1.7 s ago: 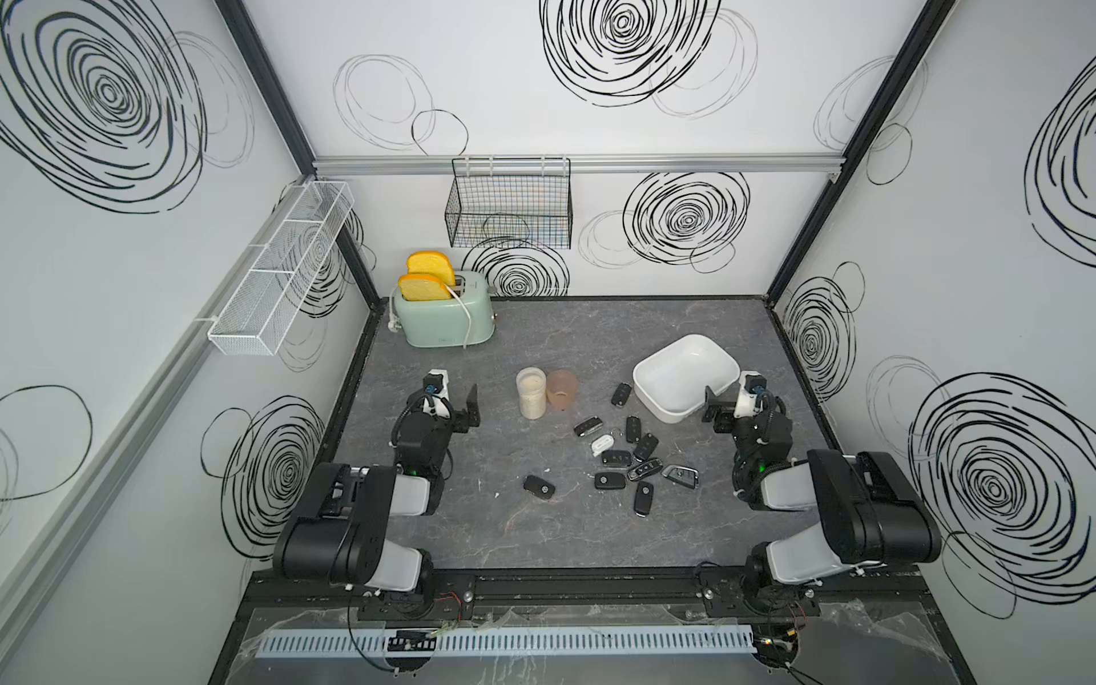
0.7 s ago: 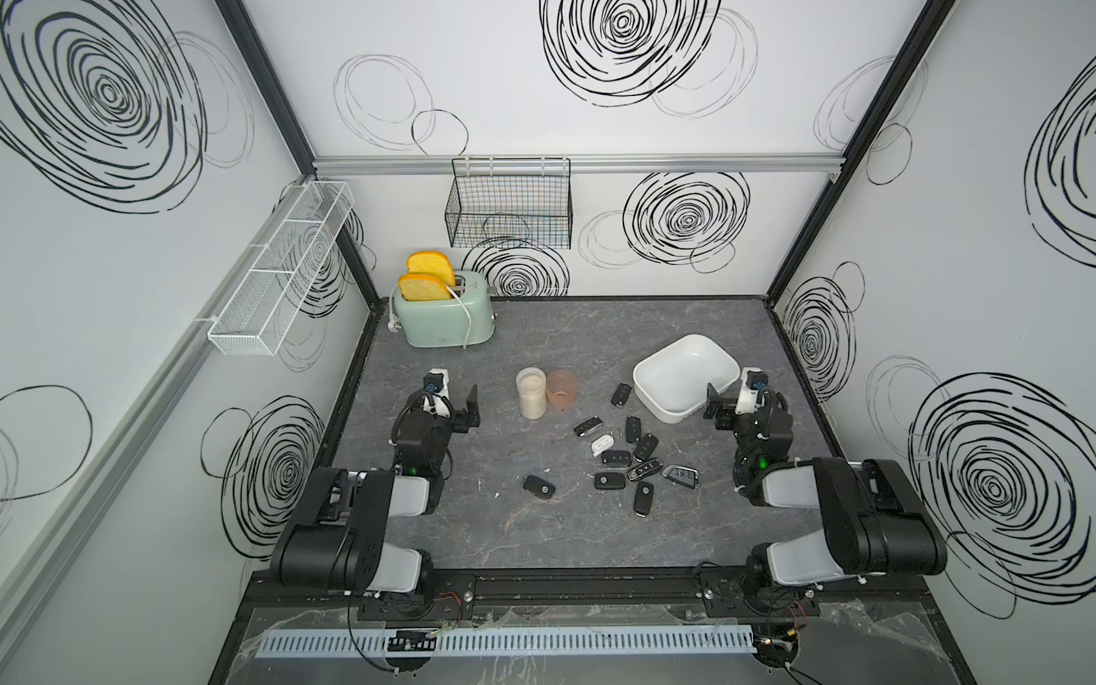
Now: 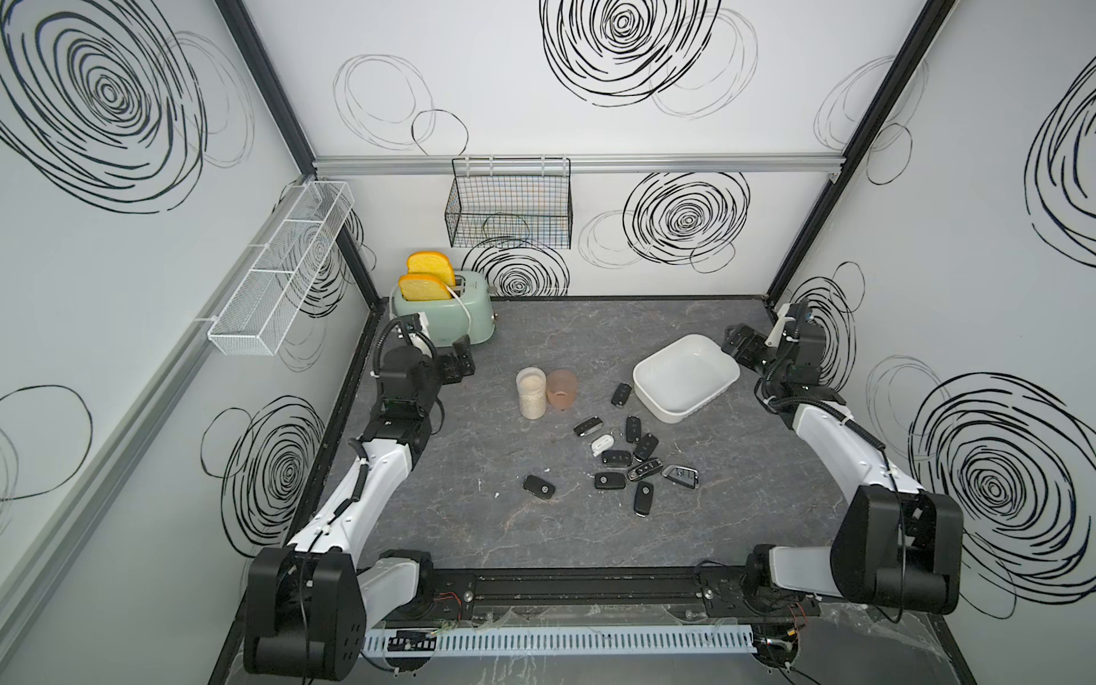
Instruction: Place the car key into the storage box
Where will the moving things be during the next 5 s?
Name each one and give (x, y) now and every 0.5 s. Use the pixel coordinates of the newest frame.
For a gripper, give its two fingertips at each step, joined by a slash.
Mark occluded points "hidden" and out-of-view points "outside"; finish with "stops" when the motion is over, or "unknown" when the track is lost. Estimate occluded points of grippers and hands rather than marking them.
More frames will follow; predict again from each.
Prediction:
silver-edged car key: (682, 476) (682, 476) (682, 476) (682, 476) (682, 476) (679, 478) (675, 482) (671, 486) (673, 469) (678, 439) (683, 408)
left gripper: (469, 365)/(461, 341) (527, 403)/(525, 376) (550, 422)/(552, 395) (551, 429)/(553, 402) (551, 436)/(554, 410) (549, 439)/(552, 413) (545, 440)/(548, 414) (541, 441)/(544, 414) (541, 437)/(544, 410) (545, 428)/(546, 403) (548, 420)/(548, 396)
right gripper: (724, 349)/(736, 325) (669, 385)/(678, 361) (651, 411)/(658, 387) (656, 431)/(664, 407) (662, 451)/(671, 427) (663, 465)/(674, 445) (662, 474)/(675, 461) (660, 484)/(676, 478) (663, 468)/(680, 465) (669, 435)/(685, 433) (675, 402)/(690, 401)

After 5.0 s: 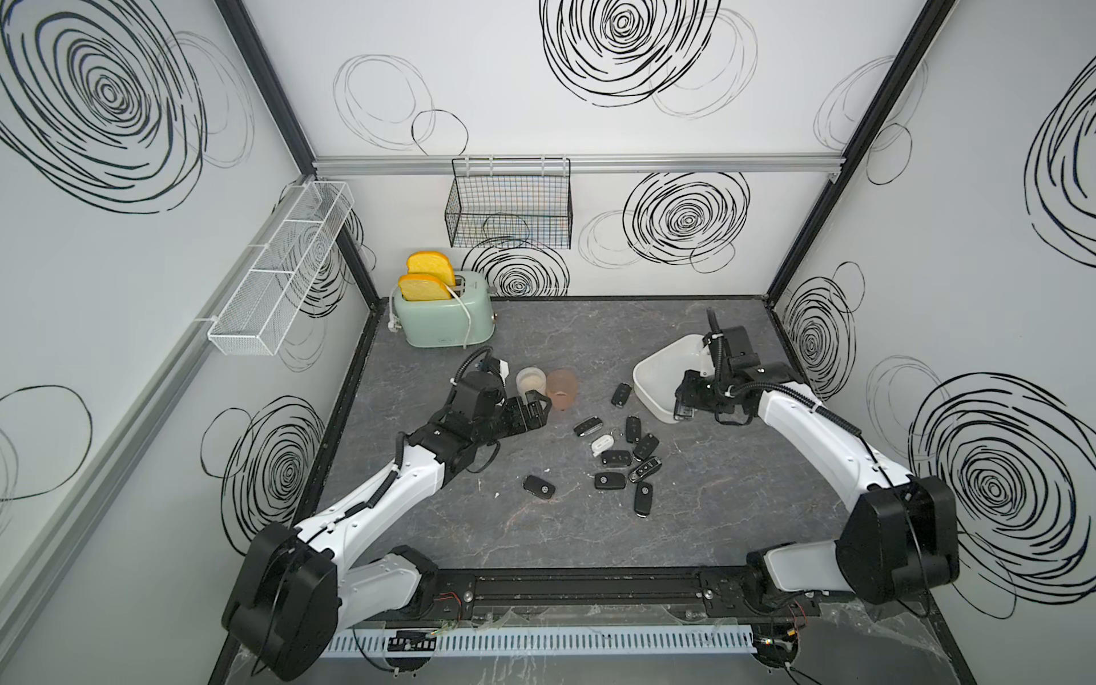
silver-edged car key: (683, 408) (673, 401) (664, 394) (656, 389) (656, 389) hidden hidden hidden hidden hidden (663, 384)
left gripper: (548, 420)/(548, 396) (547, 419)/(548, 395) (547, 418)/(548, 394) (546, 419)/(548, 395) (544, 423)/(545, 398) (531, 428)/(530, 402) (521, 425)/(515, 401) (521, 419)/(517, 395) (522, 417)/(517, 392) (522, 414)/(517, 390) (539, 396)/(538, 372)
right gripper: (675, 402)/(690, 401) (665, 394)/(681, 393) (655, 385)/(672, 386) (644, 374)/(660, 371) (624, 365)/(635, 342) (595, 394)/(602, 370) (598, 404)/(605, 378) (603, 401)/(615, 380) (604, 396)/(621, 387) (608, 392)/(625, 394) (611, 372)/(627, 373)

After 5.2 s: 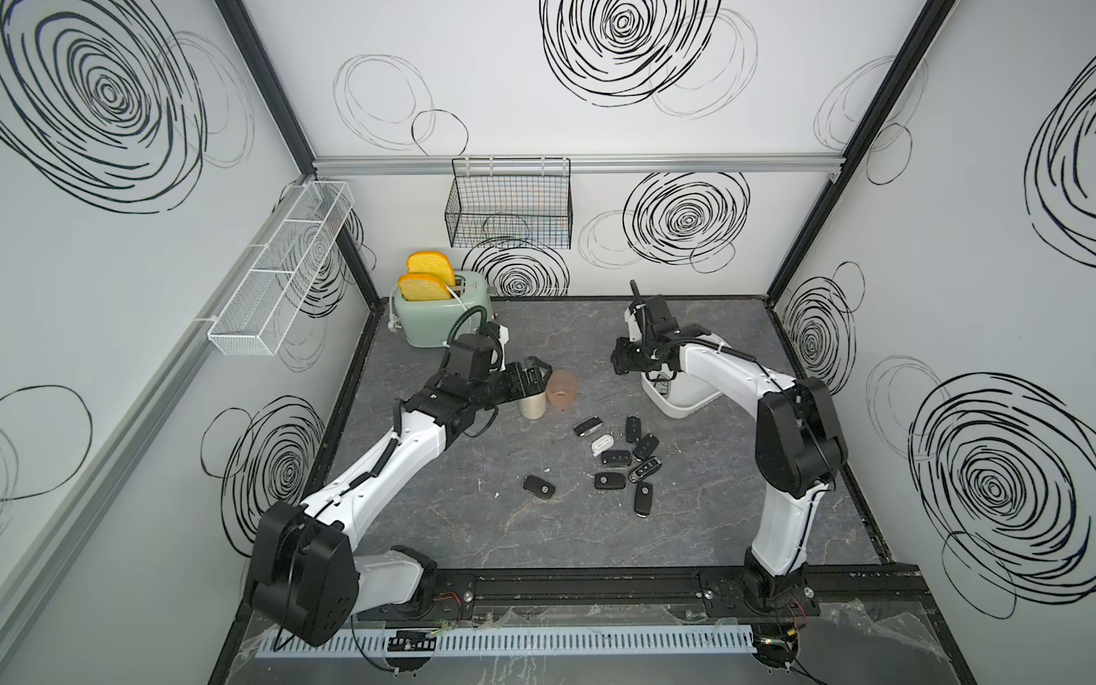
white storage box: (692, 377) (692, 377) (692, 377) (692, 377) (692, 377) (692, 378) (687, 383) (678, 391) (670, 393) (662, 388) (658, 385)
silver-edged car key: (663, 384) (663, 384) (663, 384) (663, 384) (662, 384) hidden hidden hidden hidden hidden (623, 380)
black car key: (622, 363) (662, 365) (686, 373) (683, 385) (683, 388) hidden (671, 401) (662, 401) (652, 399) (644, 397) hidden
left gripper: (548, 387)/(548, 363) (572, 388)/(575, 364) (584, 392)/(588, 368) (577, 401)/(580, 375) (575, 403)/(578, 377) (574, 404)/(577, 378) (574, 405)/(577, 379) (572, 409)/(575, 383) (572, 418)/(576, 392) (574, 430)/(579, 403) (573, 446)/(579, 419)
right gripper: (613, 361)/(628, 363) (654, 363)/(670, 364) (677, 371)/(694, 371) (673, 383)/(693, 382) (666, 370)/(682, 357) (653, 380)/(665, 360) (625, 395)/(637, 374) (604, 389)/(616, 369) (602, 386)/(615, 365) (609, 387)/(623, 366) (620, 413)/(632, 390)

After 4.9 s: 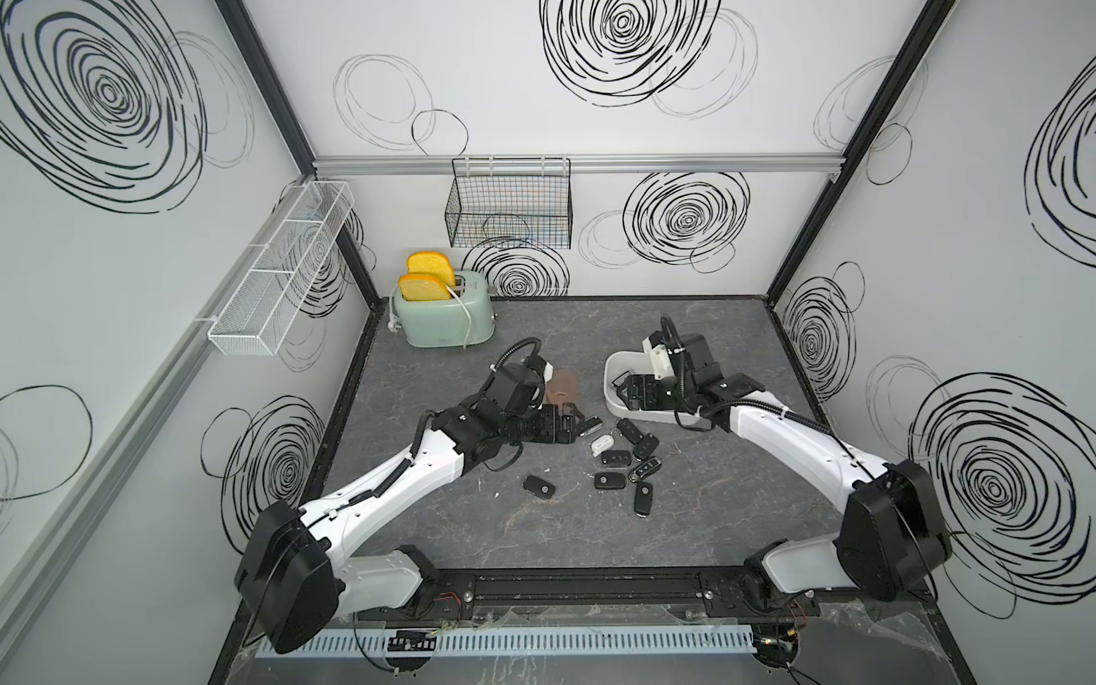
black car key: (642, 498) (642, 498) (642, 498) (642, 498) (644, 496) (648, 473) (684, 401) (678, 386) (668, 382) stops
left gripper: (575, 440)/(581, 413) (568, 462)/(576, 436) (559, 482)/(569, 456) (547, 491)/(557, 464) (540, 491)/(551, 466) (541, 490)/(551, 464) (575, 456)/(583, 431) (590, 444)/(599, 421) (594, 443)/(602, 420) (585, 448)/(593, 424) (573, 449)/(577, 423)
right gripper: (618, 399)/(630, 377) (626, 452)/(638, 427) (629, 487)/(646, 471) (631, 498)/(651, 493) (634, 495)/(653, 494) (638, 470)/(657, 472) (674, 400)/(691, 400) (669, 384)/(686, 385) (659, 378)/(676, 379) (650, 376)/(670, 376) (640, 358)/(653, 340)

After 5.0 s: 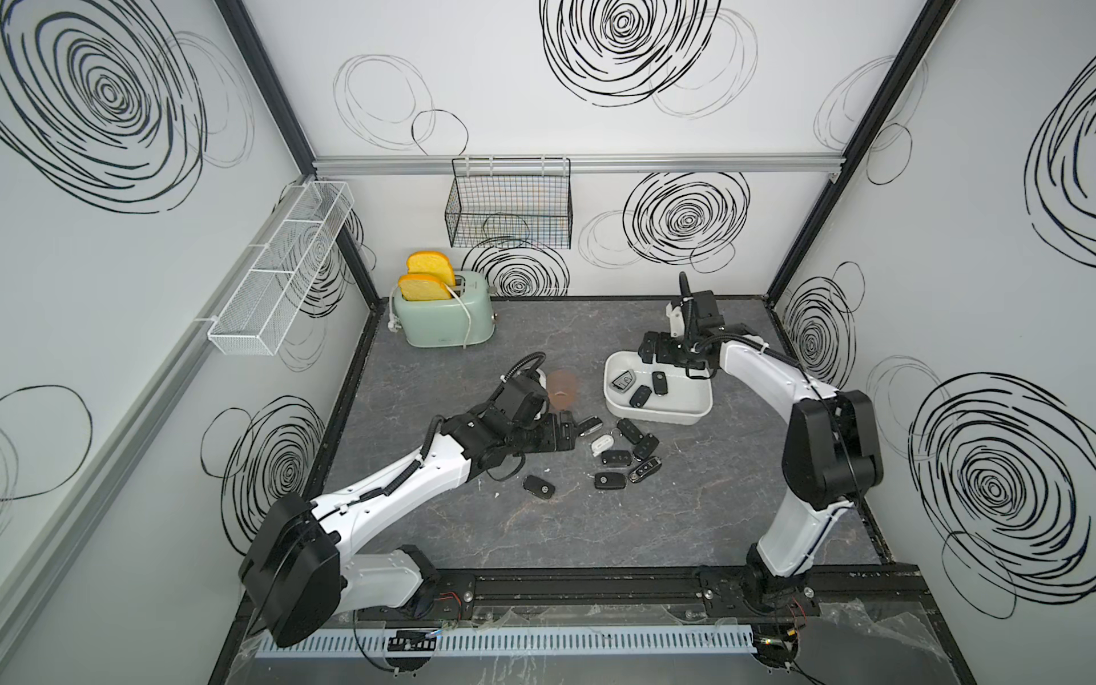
left gripper: (572, 449)/(575, 423) (544, 471)/(554, 446) (533, 494)/(547, 470) (533, 502)/(550, 478) (533, 503)/(551, 479) (534, 501)/(549, 481) (534, 498)/(546, 480) (549, 466)/(559, 449) (587, 430)/(599, 416) (628, 395)/(642, 384) (642, 382)/(656, 372)
right gripper: (639, 356)/(651, 336) (628, 399)/(642, 377) (623, 433)/(635, 410) (634, 447)/(645, 422) (641, 449)/(651, 423) (641, 449)/(651, 423) (641, 449)/(651, 423) (641, 446)/(651, 422) (654, 434)/(665, 411) (670, 422)/(681, 399) (675, 416)/(687, 394)

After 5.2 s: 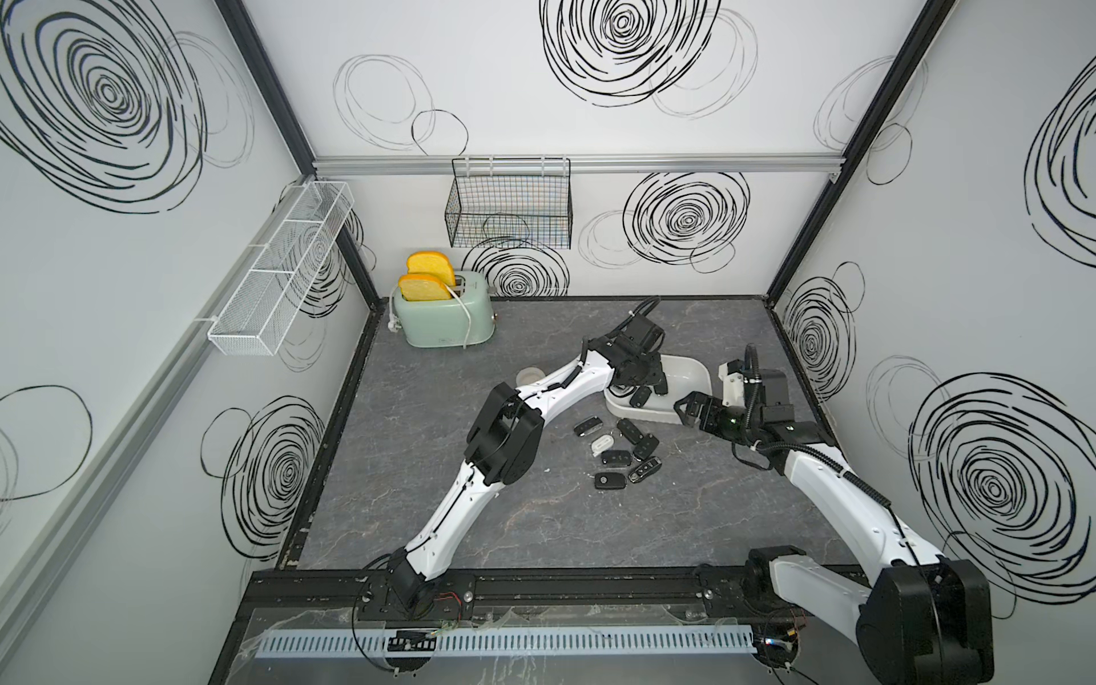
left gripper: (642, 382)/(656, 372) (641, 385)/(654, 375) (638, 391)/(661, 375) (639, 395)/(658, 378) (612, 410)/(618, 384) (577, 445)/(581, 418) (565, 473)/(570, 445) (553, 479)/(560, 452) stops
right gripper: (675, 414)/(687, 394) (675, 414)/(687, 392) (675, 412)/(687, 391) (671, 412)/(683, 392) (650, 437)/(662, 415) (635, 456)/(649, 433) (632, 468)/(644, 444) (635, 469)/(652, 456) (641, 469)/(658, 466) stops

